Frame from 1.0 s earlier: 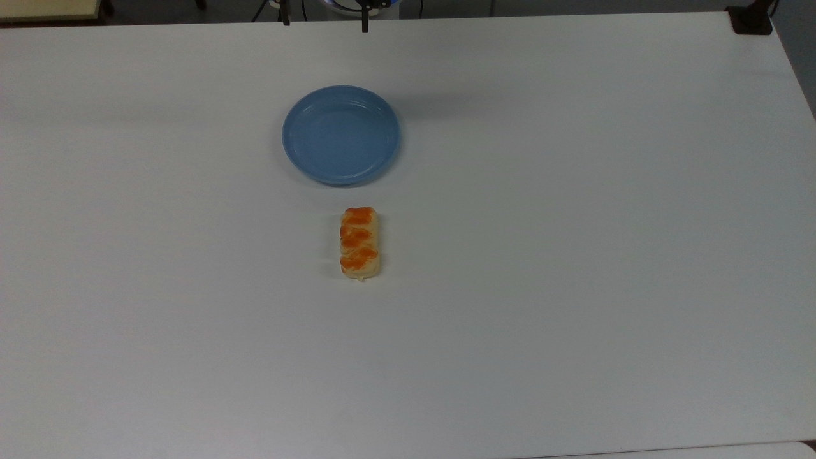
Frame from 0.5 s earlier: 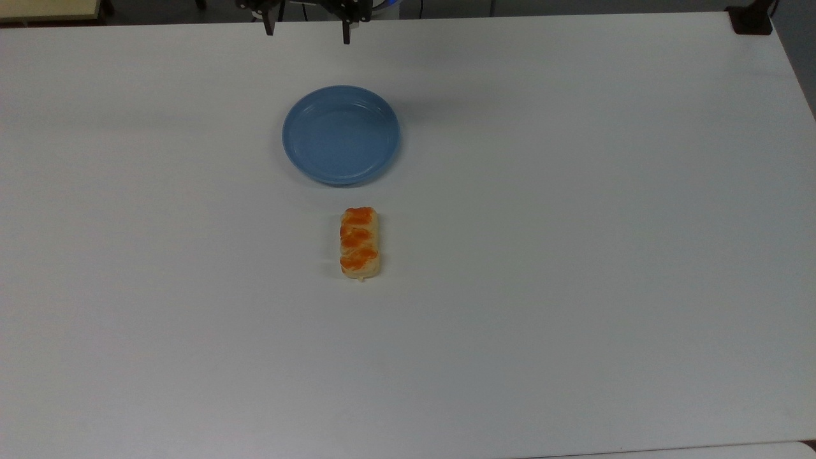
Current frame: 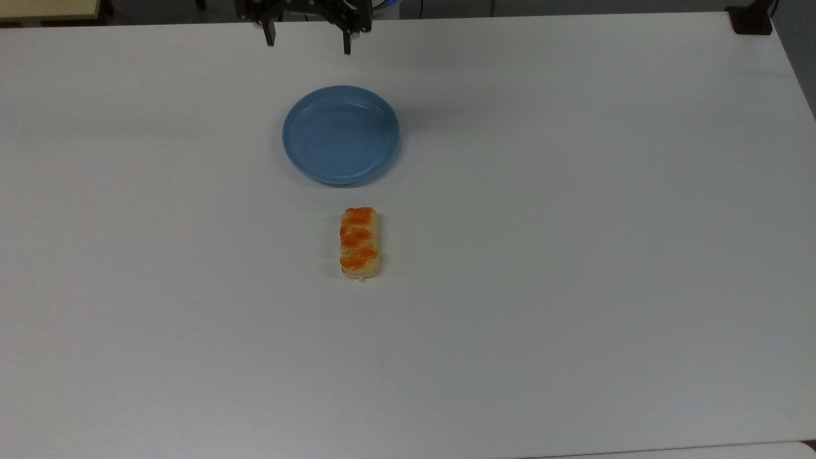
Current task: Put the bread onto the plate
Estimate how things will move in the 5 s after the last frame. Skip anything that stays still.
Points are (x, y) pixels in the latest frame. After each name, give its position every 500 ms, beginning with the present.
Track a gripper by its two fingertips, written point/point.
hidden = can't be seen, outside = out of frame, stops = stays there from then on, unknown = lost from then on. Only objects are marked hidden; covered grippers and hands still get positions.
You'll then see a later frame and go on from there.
golden bread loaf: (360, 244) (360, 244) (360, 244) (360, 244) (362, 244) (360, 250) (344, 180) (346, 126) (341, 134) (329, 139) (329, 139)
gripper: (277, 42)/(345, 49) (301, 126)/(365, 129) (320, 193)/(379, 196) (324, 229)/(380, 231) (343, 246)/(394, 249) (351, 253)/(370, 254) (335, 179)/(354, 179) (337, 130)/(355, 130) (335, 139)/(357, 139) (311, 132)/(364, 133) (308, 92)/(370, 95)

